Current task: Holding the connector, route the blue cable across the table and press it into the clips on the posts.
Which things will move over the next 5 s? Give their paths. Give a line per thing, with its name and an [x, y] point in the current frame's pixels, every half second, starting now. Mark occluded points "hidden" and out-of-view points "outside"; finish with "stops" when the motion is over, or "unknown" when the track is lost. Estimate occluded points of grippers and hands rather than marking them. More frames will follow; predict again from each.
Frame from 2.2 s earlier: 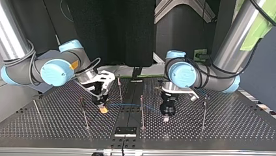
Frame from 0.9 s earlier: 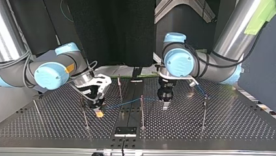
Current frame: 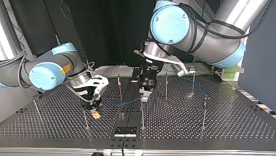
robot's left gripper: [144, 96] [127, 92] [122, 91] [125, 98] [123, 107] [123, 110] [127, 111] [129, 112] [129, 105] [128, 101] [125, 94]
robot's right gripper: [99, 111] [99, 111] [99, 111] [99, 111] [99, 111] [99, 111] [99, 111] [99, 111] [102, 106] [104, 94] [102, 85]

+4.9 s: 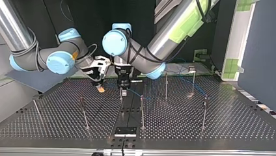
robot's left gripper: [124, 95] [126, 89] [129, 82] [134, 72] [134, 65] [130, 73] [130, 76] [129, 78] [131, 87] [131, 88] [131, 92]
robot's right gripper: [103, 86] [101, 81] [101, 76] [102, 70] [103, 68] [103, 71] [103, 72] [101, 75] [98, 77] [96, 79] [92, 83]

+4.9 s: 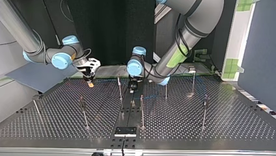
robot's left gripper: [131, 92] [130, 88] [133, 83] [123, 77] [110, 68] [108, 65] [104, 69] [100, 79] [103, 83] [104, 84] [105, 85]
robot's right gripper: [93, 82] [90, 85] [90, 85] [89, 84] [83, 86] stops

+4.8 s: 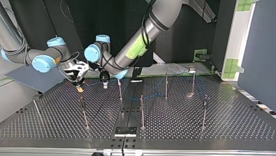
blue cable with connector: [148, 93] [148, 93] [147, 93] [145, 94] [142, 94] stops
robot's left gripper: [105, 85] [105, 84] [107, 85] [104, 84] [92, 88] [89, 96] [95, 102] [97, 106] [100, 112] [100, 108] [100, 100]
robot's right gripper: [83, 87] [83, 87] [81, 89] [74, 93] [60, 99] [61, 98] [64, 99] [63, 104] [63, 106] stops

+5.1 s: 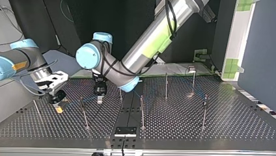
robot's left gripper: [100, 99] [92, 86] [84, 76] [87, 75] [88, 71] [94, 65] [100, 59] [107, 54] [114, 48] [126, 49] [139, 48]

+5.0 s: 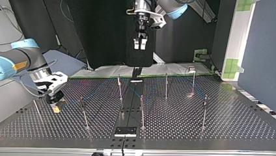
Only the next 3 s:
robot's left gripper: [139, 48] [145, 40] [152, 31] [153, 30] stops

